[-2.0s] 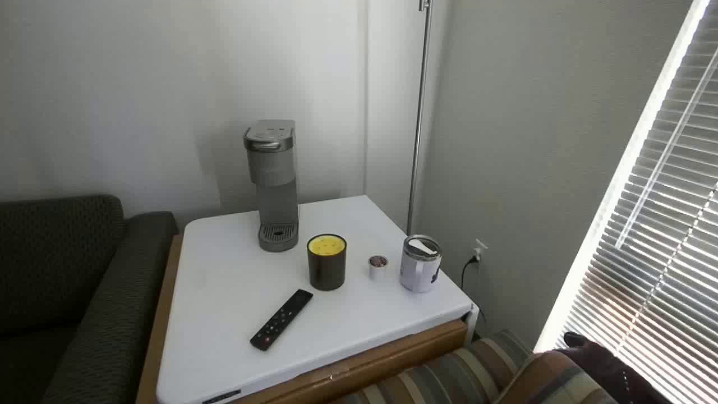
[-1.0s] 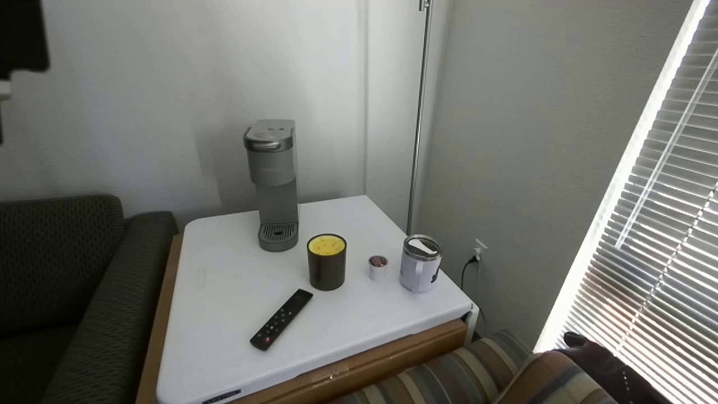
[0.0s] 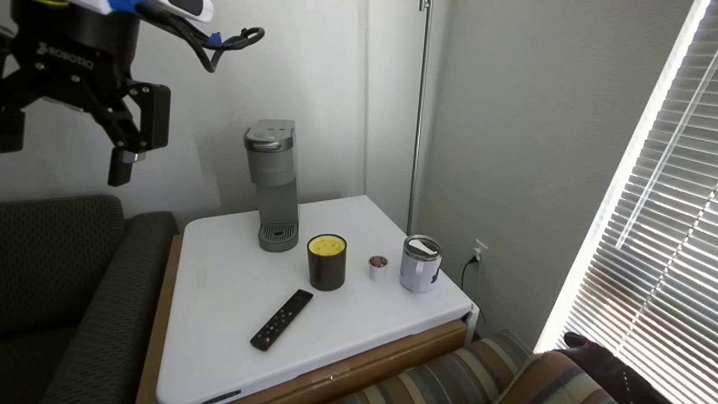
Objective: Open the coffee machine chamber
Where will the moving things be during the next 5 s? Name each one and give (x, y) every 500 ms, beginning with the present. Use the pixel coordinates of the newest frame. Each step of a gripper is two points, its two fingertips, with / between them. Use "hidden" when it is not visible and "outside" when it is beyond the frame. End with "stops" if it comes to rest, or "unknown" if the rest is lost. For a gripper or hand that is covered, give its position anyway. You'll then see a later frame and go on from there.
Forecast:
gripper: (121, 183)/(16, 155) (162, 172)/(92, 151) (181, 171)/(141, 147) (195, 183)/(168, 155) (230, 207)/(222, 171) (260, 186)/(253, 151) (275, 184)/(269, 158) (274, 173)/(272, 164) (272, 162)/(272, 162) (277, 154)/(277, 153) (278, 145)/(278, 145)

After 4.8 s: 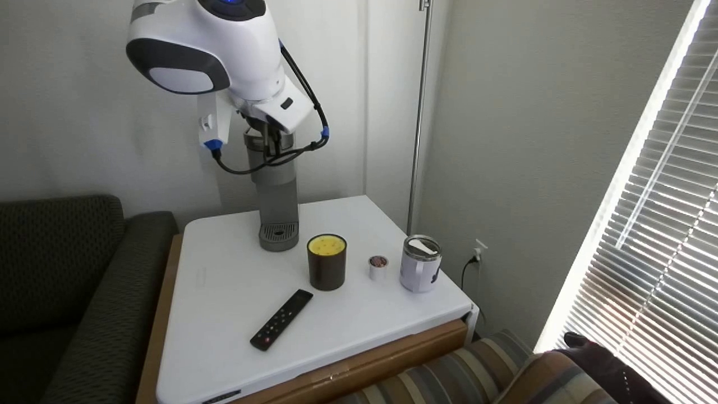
gripper: (277, 151)/(277, 151) (278, 134)/(278, 134) (276, 128)/(276, 127) (276, 126)/(276, 126) (276, 124)/(276, 123) (276, 111)/(276, 110) (280, 102)/(280, 102) (280, 132)/(280, 132) (267, 141)/(267, 140) (264, 134)/(264, 134) (264, 131)/(264, 131)

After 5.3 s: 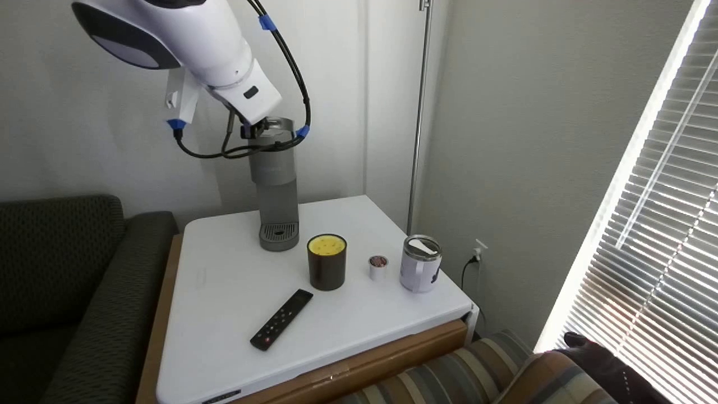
gray coffee machine lid with handle: (270, 132) (270, 129) (270, 128) (270, 126) (270, 124) (270, 122) (271, 120) (271, 118) stops
gripper: (264, 129)/(264, 129) (266, 125)/(266, 124) (267, 124)/(267, 123) (269, 122)/(269, 121) (269, 118)/(269, 118) (269, 114)/(269, 114) (271, 110)/(271, 110) (272, 105)/(272, 104) (272, 99)/(272, 99) (270, 95)/(270, 95) (268, 91)/(268, 90)

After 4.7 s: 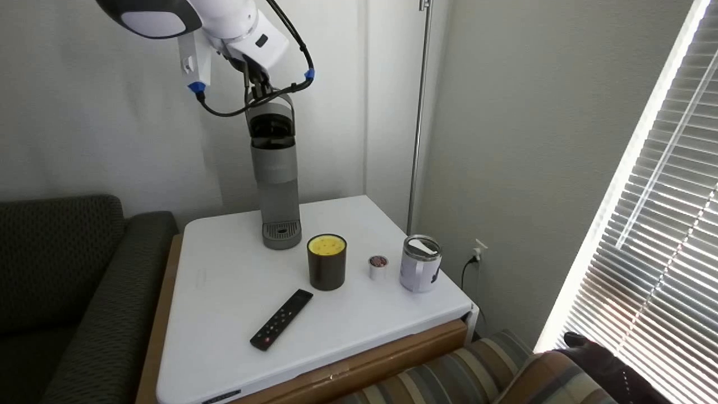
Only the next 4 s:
gripper: (269, 93)/(269, 93) (266, 89)/(266, 89) (265, 89)/(265, 88) (271, 89)/(271, 88) (276, 88)/(276, 87) (283, 87)/(283, 86) (281, 98)/(281, 98) (258, 97)/(258, 97) (248, 97)/(236, 88)

